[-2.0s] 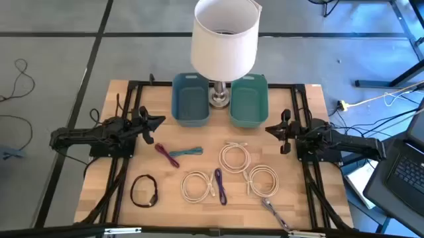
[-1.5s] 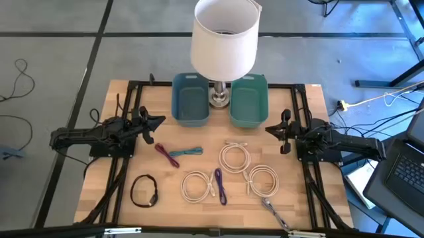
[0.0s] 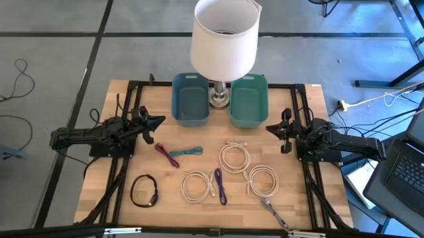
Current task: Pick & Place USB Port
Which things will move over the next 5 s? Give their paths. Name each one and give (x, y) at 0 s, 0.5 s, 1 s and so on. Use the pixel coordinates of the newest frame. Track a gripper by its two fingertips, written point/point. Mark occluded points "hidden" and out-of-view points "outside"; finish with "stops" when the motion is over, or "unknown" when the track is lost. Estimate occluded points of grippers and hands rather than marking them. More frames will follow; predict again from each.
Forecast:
white coiled cable: (262, 180) (262, 180) (262, 180) (262, 180) (262, 180) (262, 180) (262, 180) (263, 178) (268, 169) (256, 150) (256, 114)
white coiled cable: (235, 157) (235, 157) (235, 157) (235, 157) (235, 157) (235, 157) (235, 157) (235, 157) (227, 145) stops
robot's left gripper: (166, 118)/(166, 118) (165, 124)/(165, 124) (146, 156)/(146, 157) (143, 163)/(143, 163) (161, 165)/(161, 166) (162, 154)/(162, 154) (163, 144)/(163, 144) (164, 141)/(164, 141) (164, 140)/(164, 140) (164, 137)/(164, 137) (164, 137)/(164, 137)
robot's right gripper: (266, 129)/(266, 127) (273, 120)/(272, 119) (291, 152)/(290, 151) (296, 178)/(294, 177) (265, 201)/(265, 201) (268, 176)/(269, 175) (264, 172)/(266, 168) (263, 168)/(266, 162) (281, 160)/(281, 159) (266, 139)/(267, 138) (272, 103)/(273, 102)

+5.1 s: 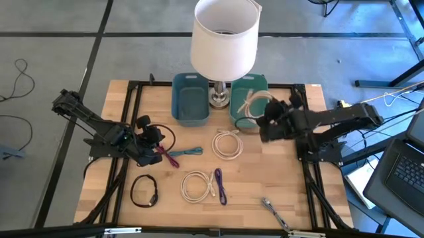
white coiled cable: (256, 107) (252, 103) (247, 100) (245, 103) (246, 104) stops
robot's right gripper: (271, 98)/(272, 98) (261, 86)/(262, 85) (257, 91)/(258, 90) (253, 96)/(254, 95) (254, 97)/(255, 96) (250, 97)/(256, 91) (258, 97)/(263, 91) (250, 156)/(250, 151) (236, 167)/(235, 161) (228, 160)/(227, 151) (229, 160)/(229, 152)

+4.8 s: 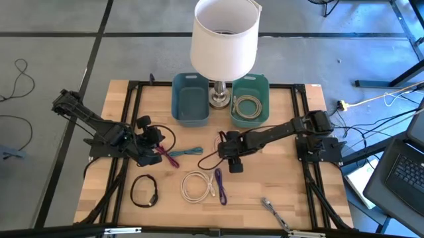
white coiled cable: (229, 145) (230, 145) (229, 146) (229, 146) (229, 146) (229, 147) (229, 147) (229, 145) (230, 145) (239, 142) (250, 130)
robot's right gripper: (229, 159)/(228, 150) (228, 161)/(228, 152) (231, 156)/(231, 156) (230, 159)/(230, 156) (231, 157)/(230, 148) (235, 163)/(233, 154) (233, 164)/(232, 156) (232, 160)/(231, 152) (230, 155)/(230, 154) (233, 162)/(233, 162) (250, 149)/(250, 148)

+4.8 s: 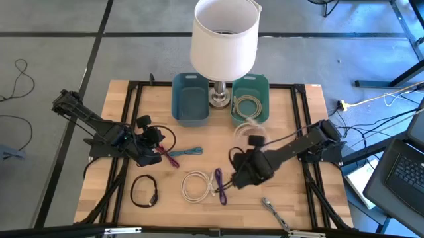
white coiled cable: (250, 136) (248, 121) (246, 106) (245, 96) (249, 101) stops
robot's right gripper: (250, 154)/(250, 153) (253, 125)/(253, 124) (242, 108)/(242, 107) (242, 106)/(242, 106) (246, 115)/(246, 115) (245, 113)/(245, 112) (245, 112)/(247, 107) (246, 105)/(248, 99) (249, 110)/(250, 106) (245, 112)/(245, 110) (245, 157)/(245, 157)

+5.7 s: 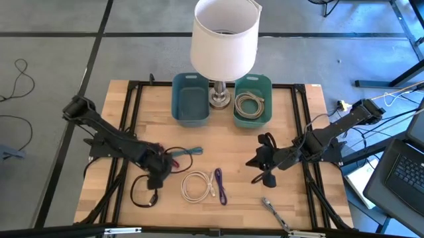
black coiled cable: (144, 191) (144, 191) (145, 196) (149, 200) (150, 200) (149, 200) (150, 201) (157, 198) (167, 191) (185, 182) (191, 172)
robot's left gripper: (158, 169)/(158, 173) (144, 172)/(145, 177) (137, 175)/(138, 180) (138, 180)/(139, 185) (142, 180)/(143, 184) (145, 182)/(146, 186) (145, 185)/(146, 189) (145, 184)/(146, 188) (153, 182)/(153, 182) (185, 163)/(185, 163) (204, 141)/(204, 141)
robot's right gripper: (246, 165)/(246, 165) (246, 163)/(245, 162) (245, 164)/(244, 162) (244, 162)/(244, 160) (243, 162)/(243, 160) (243, 162)/(243, 160) (244, 162)/(243, 160) (243, 162)/(243, 160) (243, 162)/(243, 160) (242, 162)/(242, 161) (232, 170)/(232, 168)

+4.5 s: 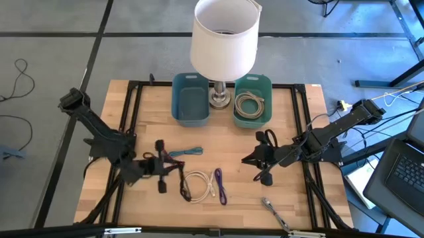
black coiled cable: (185, 182) (191, 172) (198, 162) (200, 157) (201, 153) (217, 144) (247, 131) (266, 108) (257, 90) (255, 96) (253, 100)
robot's left gripper: (185, 163)/(185, 163) (204, 141)/(204, 141) (205, 137)/(205, 138) (205, 136)/(205, 137) (205, 137)/(205, 137) (205, 130)/(205, 137) (204, 130)/(204, 140) (200, 137)/(201, 146) stops
robot's right gripper: (242, 162)/(242, 161) (232, 170)/(232, 168) (215, 170)/(213, 159) (205, 179)/(202, 167) (199, 173)/(199, 172) (218, 154)/(219, 153) (242, 149)/(242, 149) (261, 120)/(262, 119) (252, 103)/(252, 102) (249, 105)/(249, 105) (248, 105)/(248, 105)

